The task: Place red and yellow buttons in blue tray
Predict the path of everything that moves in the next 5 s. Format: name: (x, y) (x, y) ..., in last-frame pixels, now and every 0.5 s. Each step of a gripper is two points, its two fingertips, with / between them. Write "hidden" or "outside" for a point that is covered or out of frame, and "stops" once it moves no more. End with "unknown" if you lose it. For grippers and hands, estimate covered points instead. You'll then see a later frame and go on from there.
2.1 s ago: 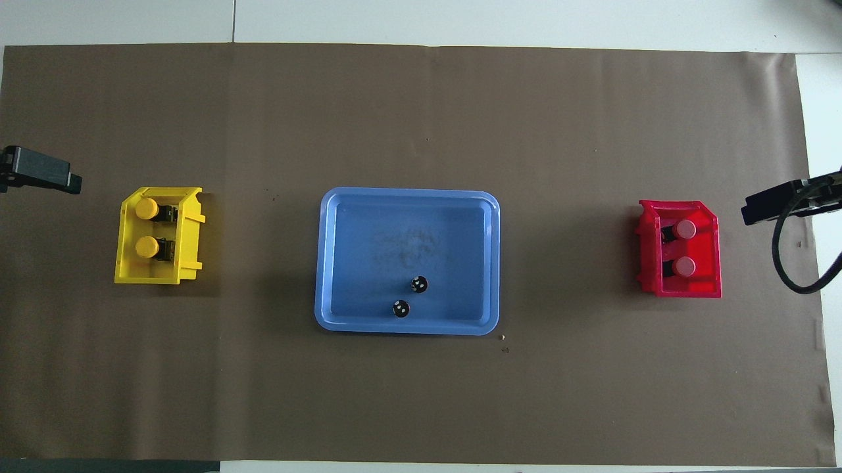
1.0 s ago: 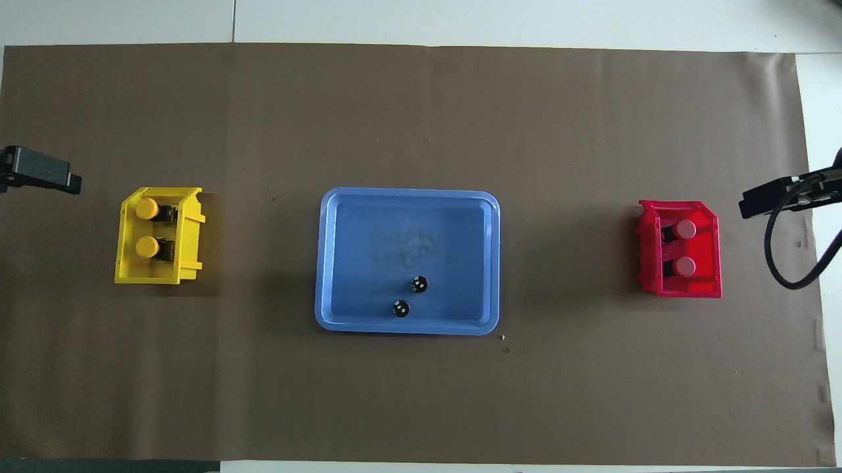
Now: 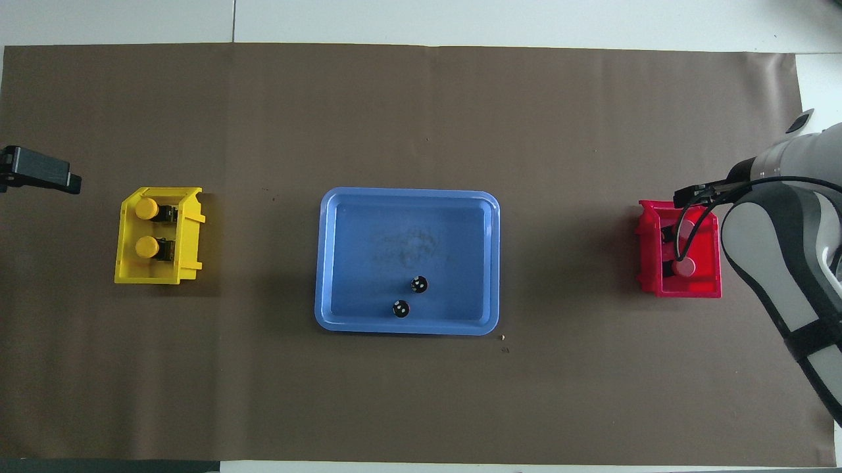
red button: (680, 231) (680, 231) (680, 231) (680, 231) (680, 231) hidden hidden hidden hidden (420, 235) (420, 235)
robot's left gripper: (71, 184)/(1, 183) (71, 184)/(1, 183) (71, 184)/(1, 183) (71, 184)/(1, 183) (71, 184)/(1, 183) (71, 183)/(1, 182) (60, 171)/outside (124, 190)/(77, 192) (153, 200)/(117, 202) (162, 205)/(127, 207) (156, 202)/(134, 204)
robot's right gripper: (713, 197)/(677, 201) (701, 213)/(667, 217) (702, 216)/(669, 221) (698, 222)/(667, 228) (695, 224)/(675, 228) (716, 187)/(693, 194) (502, 194)/(476, 194) (432, 228)/(409, 225) (433, 234)/(410, 231) (524, 201)/(472, 198) (745, 236)/(697, 244)

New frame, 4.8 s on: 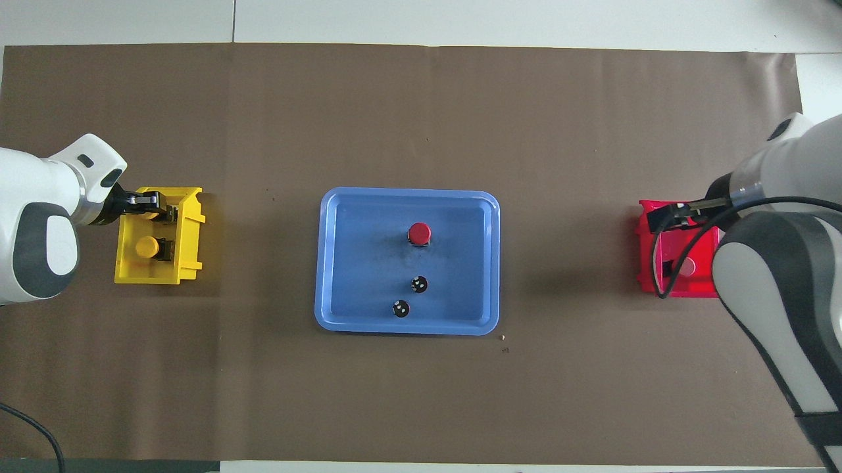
red button: (680, 267) (680, 267) (680, 267) (680, 267) (680, 267) (680, 267) (680, 267) (690, 237) (545, 218) hidden hidden
yellow button: (155, 210) (136, 179) (315, 211) (377, 243) stops
robot's left gripper: (161, 205)/(135, 207) (130, 171)/(105, 174) (325, 199)/(303, 204) (378, 236)/(358, 240) (384, 234)/(356, 241) (369, 220)/(319, 228) (224, 180)/(166, 185) (118, 197)/(58, 198) (144, 224)/(104, 225) (159, 237)/(121, 238) (167, 244)/(130, 245)
robot's right gripper: (706, 220)/(653, 226) (723, 243)/(683, 250) (705, 248)/(670, 253) (701, 254)/(667, 258) (701, 255)/(668, 260) (700, 259)/(670, 264) (694, 263)/(670, 267) (723, 237)/(701, 242) (559, 200)/(533, 201) (477, 220)/(455, 219) (481, 229)/(459, 228)

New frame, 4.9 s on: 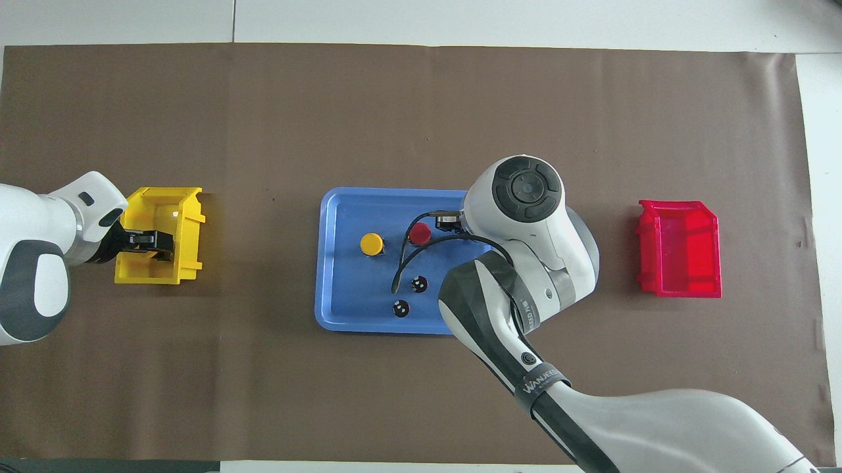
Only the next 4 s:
yellow button: (154, 248) (153, 247) (145, 229) (239, 212) (328, 243) (332, 245) stops
robot's left gripper: (166, 244)/(129, 245) (165, 246)/(138, 247) (134, 223)/(111, 224) (248, 203)/(225, 207) (334, 236)/(313, 240) (345, 243)/(325, 247) (352, 238)/(314, 245) (279, 205)/(222, 206) (139, 186)/(72, 184)
robot's right gripper: (480, 228)/(459, 227) (507, 215)/(457, 212) (693, 181)/(625, 175) outside/(798, 203) (839, 196)/(764, 201) (834, 196)/(760, 201) (836, 199)/(761, 205) (831, 204)/(757, 210) (830, 204)/(756, 210)

